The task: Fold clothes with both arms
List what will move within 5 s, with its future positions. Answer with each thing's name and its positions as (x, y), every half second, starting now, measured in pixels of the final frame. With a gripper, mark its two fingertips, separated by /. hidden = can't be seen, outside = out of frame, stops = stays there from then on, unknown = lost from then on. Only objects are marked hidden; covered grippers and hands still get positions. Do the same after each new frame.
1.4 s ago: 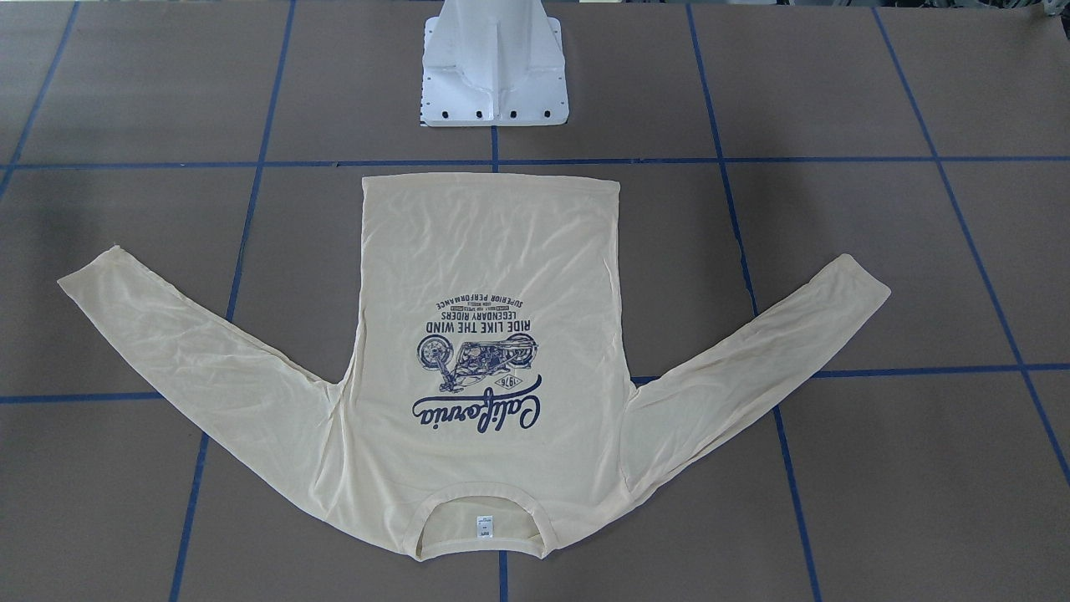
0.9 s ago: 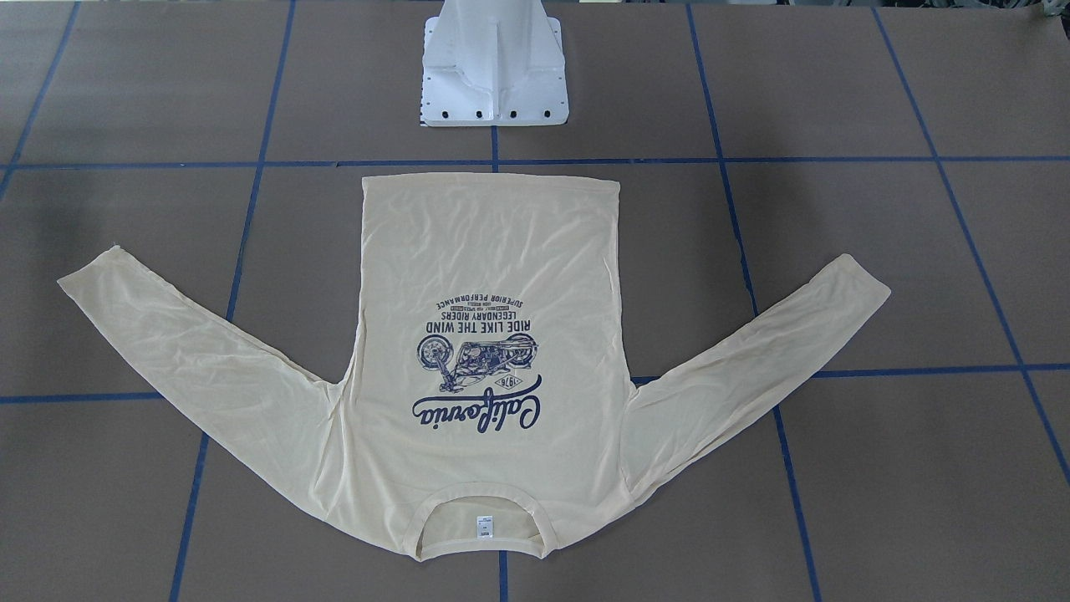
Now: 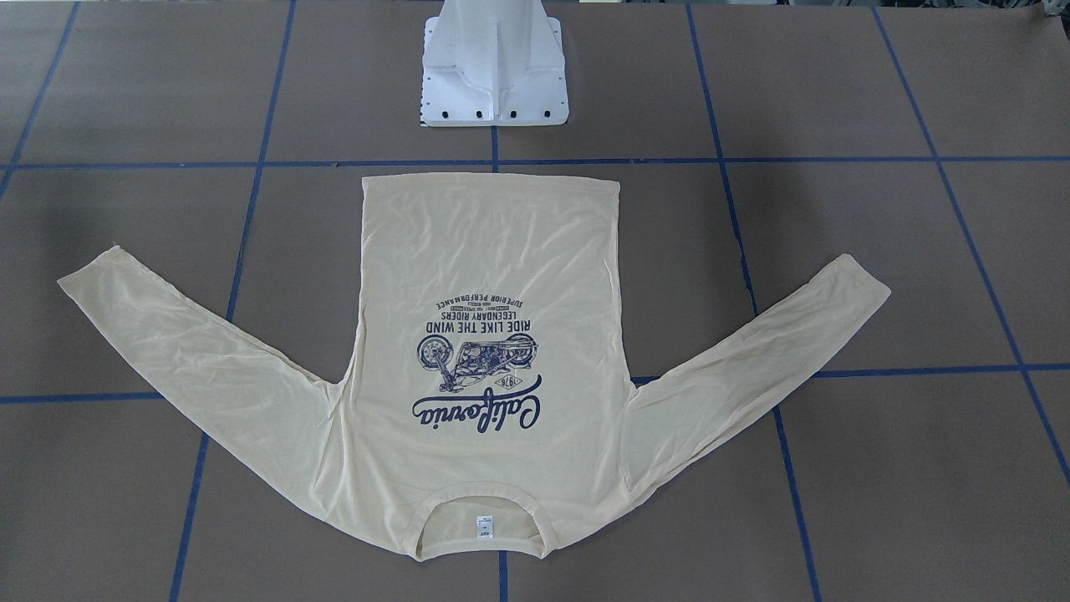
cream long-sleeve printed shirt: (480, 368) (480, 368) (480, 368) (480, 368) (480, 368) (480, 368) (480, 368) (481, 368) (493, 372) (502, 373) (510, 373)
robot's right gripper: outside (23, 293)/outside (67, 295)/(17, 285) (87, 289)/(38, 281) (89, 286)/(48, 279) (85, 287)/(54, 281) (74, 283)/(73, 283) (81, 271)/(80, 271) (192, 319)/(191, 319) (329, 384)/(329, 383) (428, 405)/(427, 405)

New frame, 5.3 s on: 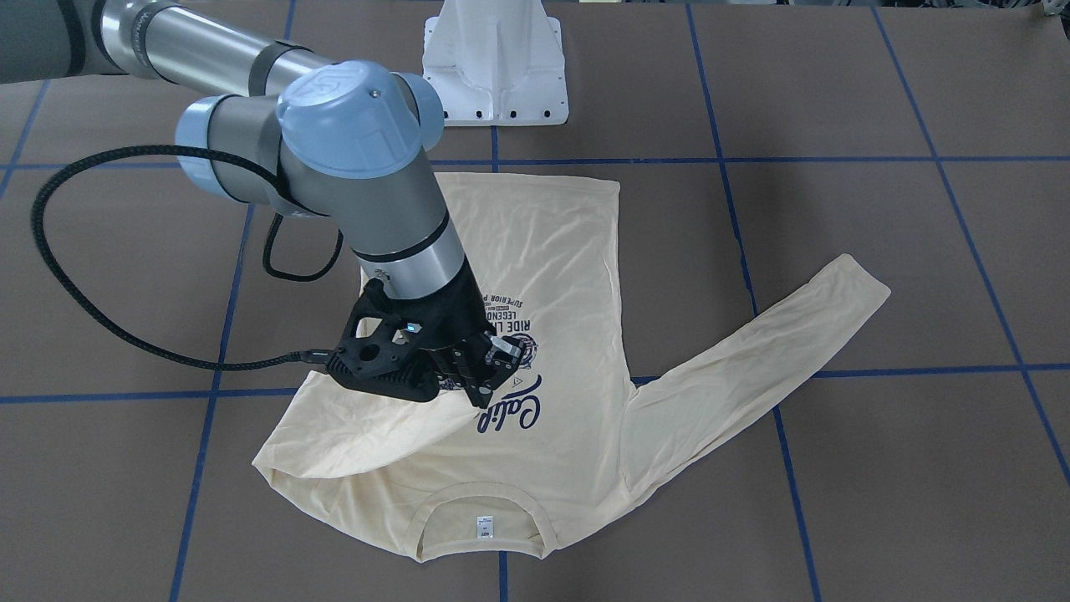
robot's left gripper: outside outside outside outside outside outside outside/(1035, 291) (971, 304)/(919, 291) (933, 298)/(887, 286) (920, 299)/(884, 290) (904, 298)/(874, 289)
robot's right gripper: (484, 401)/(483, 401) (558, 367)/(557, 367) (604, 324)/(603, 325) (630, 295)/(629, 296) (634, 290)/(627, 291) (659, 297)/(612, 302) (584, 303)/(516, 307) (429, 328)/(372, 319) (326, 333)/(273, 318) (302, 333)/(249, 318) (295, 334)/(243, 318)

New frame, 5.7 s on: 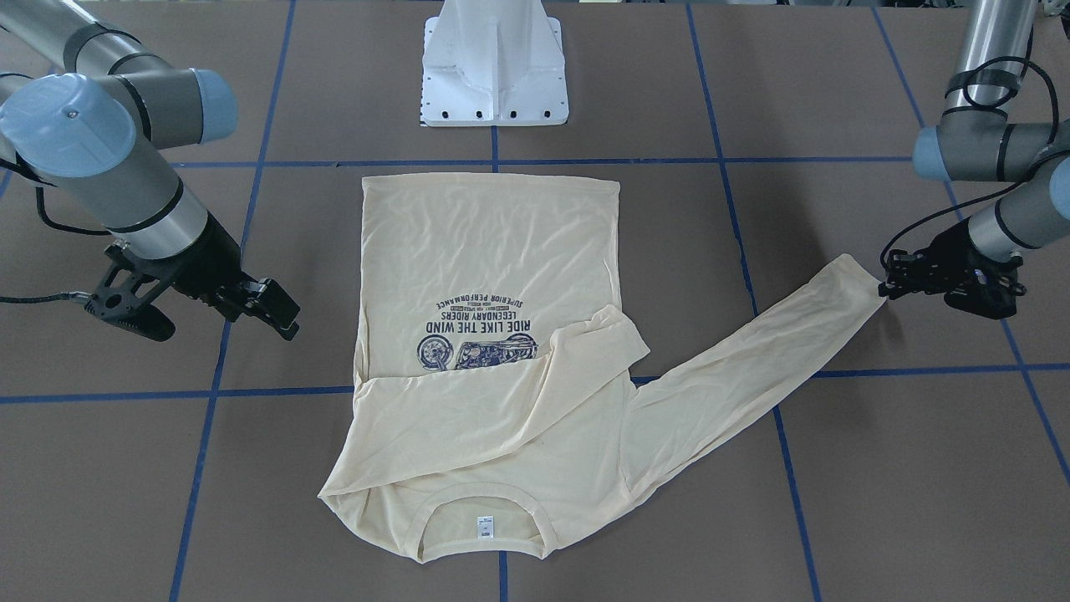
cream long-sleeve printed shirt: (525, 368) (525, 368) (518, 368) (511, 369) (503, 370) (499, 369) stops
robot's left gripper: (888, 295)/(879, 292) (880, 292)/(880, 292) (842, 271)/(842, 271) (735, 272)/(735, 272) (626, 276)/(626, 276) (505, 276)/(505, 276) (445, 258)/(444, 258) (412, 261)/(412, 261) (404, 256)/(404, 256) (391, 260)/(389, 260) (413, 273)/(371, 260)
robot's right gripper: (292, 334)/(240, 317) (293, 333)/(242, 317) (283, 336)/(233, 319) (235, 345)/(183, 329) (201, 347)/(147, 332) (199, 344)/(145, 329) (198, 341)/(143, 327) (197, 340)/(142, 325) stops

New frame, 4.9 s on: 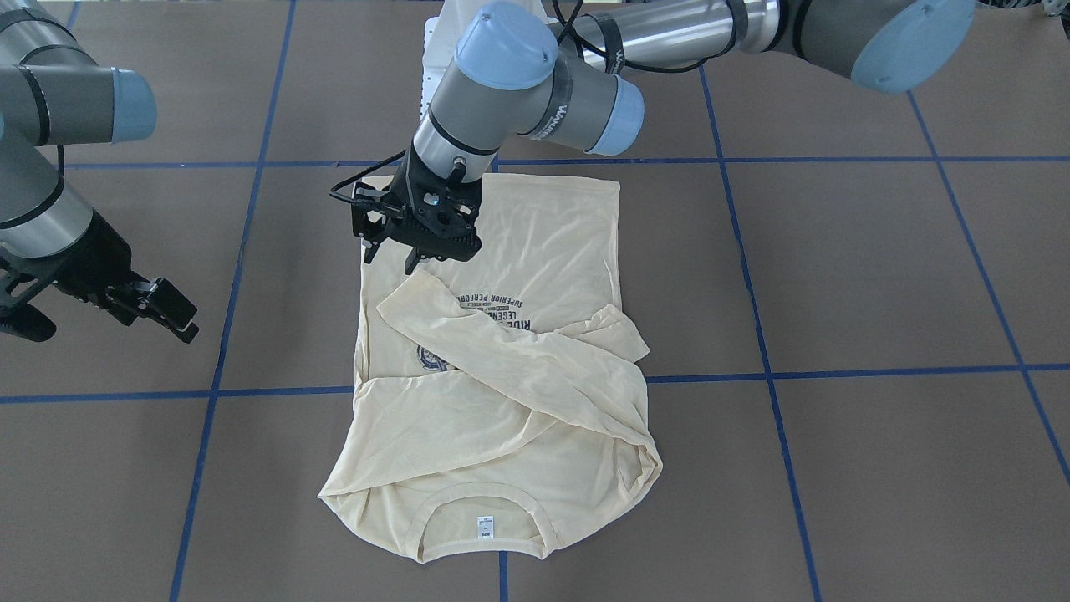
robot's left gripper: (400, 269)/(375, 262) (484, 270)/(422, 250) (563, 263)/(507, 243) (582, 263)/(526, 245) (582, 262)/(526, 244) (583, 263)/(526, 245) (582, 263)/(526, 245) (585, 263)/(529, 245) (586, 263)/(530, 246) (588, 262)/(532, 246) (615, 223)/(568, 221)
robot's right gripper: (192, 336)/(136, 321) (239, 314)/(188, 293) (330, 235)/(289, 213) (372, 189)/(341, 169) (373, 185)/(345, 166) (377, 183)/(350, 166) (378, 184)/(351, 167) (380, 186)/(357, 170) (377, 186)/(360, 175) (369, 179)/(369, 179) (364, 173)/(364, 173)

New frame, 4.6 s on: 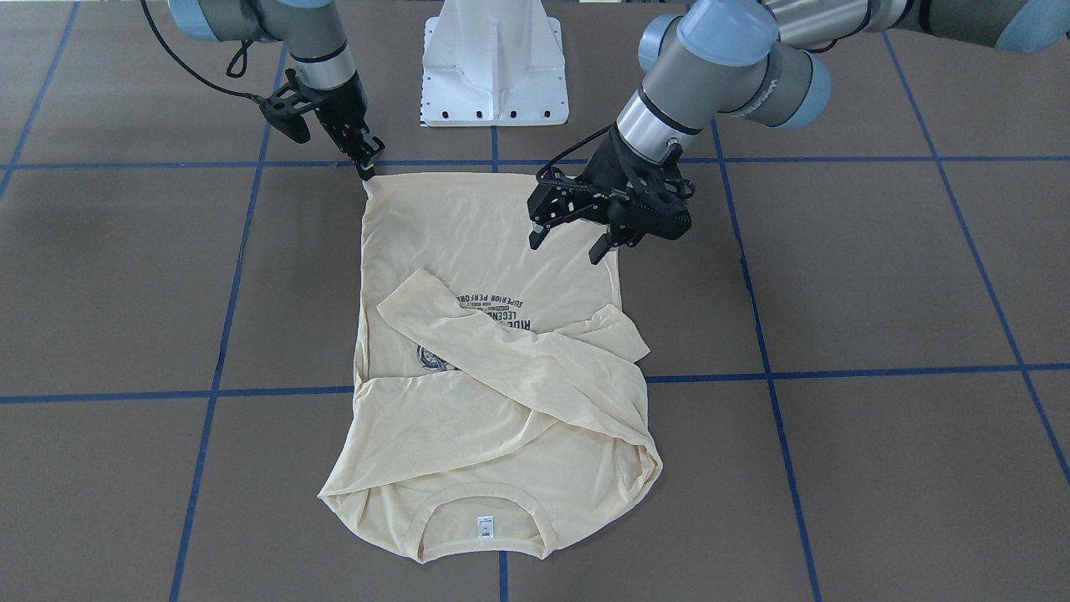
robot's left gripper: (589, 260)/(534, 246) (620, 215)/(575, 215) (627, 185)/(591, 192) (624, 177)/(595, 185) (619, 178)/(596, 185) (620, 180)/(598, 187) (618, 182)/(600, 187) (618, 183)/(601, 188) (618, 184)/(602, 189) (619, 186)/(604, 190) (609, 184)/(609, 185)

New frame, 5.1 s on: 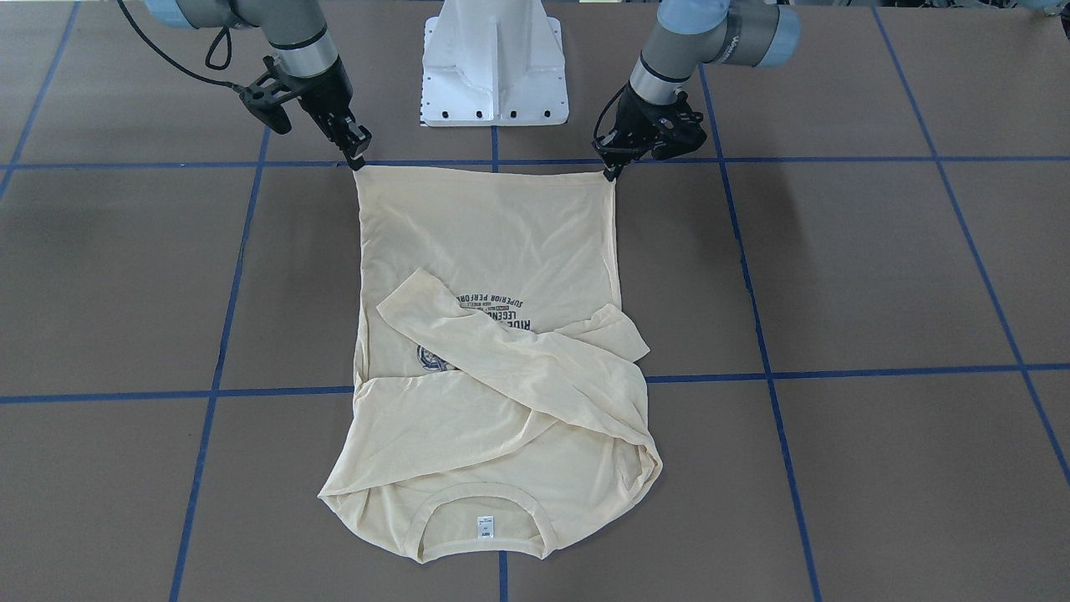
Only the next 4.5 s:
cream long-sleeve printed shirt: (492, 365) (493, 342) (496, 319) (498, 335) (500, 351) (501, 365) (502, 378) (504, 388) stops
robot's left gripper: (609, 179)/(608, 179) (612, 151)/(611, 151) (602, 111)/(601, 111) (607, 140)/(606, 141) (636, 212)/(636, 213) (651, 273)/(650, 274) (673, 344)/(672, 345) (675, 386)/(674, 386) (679, 419)/(678, 420) (675, 430)/(674, 431)
robot's right gripper: (359, 168)/(359, 168) (346, 155)/(346, 155) (341, 123)/(341, 123) (336, 167)/(336, 167) (324, 227)/(324, 227) (316, 298)/(316, 298) (320, 381)/(320, 381) (318, 425)/(318, 425) (323, 433)/(323, 433) (331, 443)/(331, 443)

